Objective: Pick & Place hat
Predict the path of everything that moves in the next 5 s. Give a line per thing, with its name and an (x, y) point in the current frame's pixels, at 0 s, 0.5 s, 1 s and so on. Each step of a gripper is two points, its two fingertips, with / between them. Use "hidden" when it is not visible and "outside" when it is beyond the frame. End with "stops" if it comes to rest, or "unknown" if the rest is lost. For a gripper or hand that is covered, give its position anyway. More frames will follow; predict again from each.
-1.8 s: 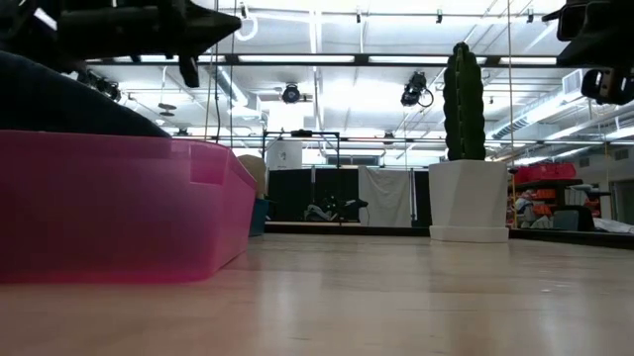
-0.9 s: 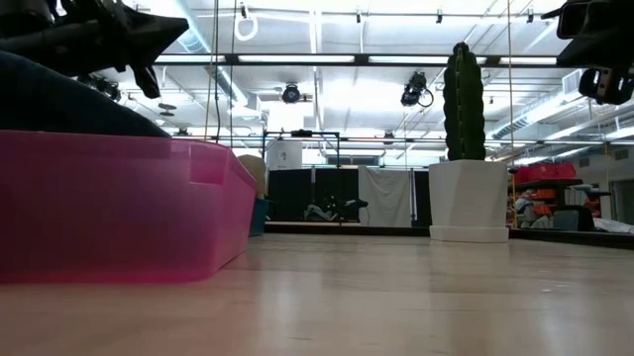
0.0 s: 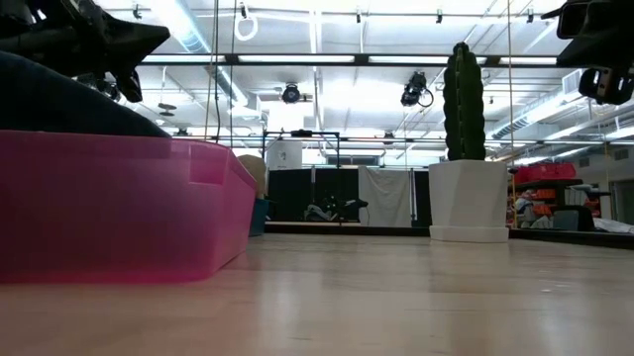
robot's left gripper: (169, 32)/(169, 32) (171, 76)/(171, 76) (166, 91)/(166, 91) (167, 87)/(165, 85) stops
robot's right gripper: (559, 64)/(558, 67) (560, 65)/(559, 68) (560, 65)/(559, 68) (558, 56)/(557, 58) (530, 49)/(530, 49) (523, 36)/(523, 36) (511, 38)/(511, 38) (511, 37)/(511, 37) (517, 34)/(517, 34) (523, 64)/(523, 64) (513, 85)/(513, 85)

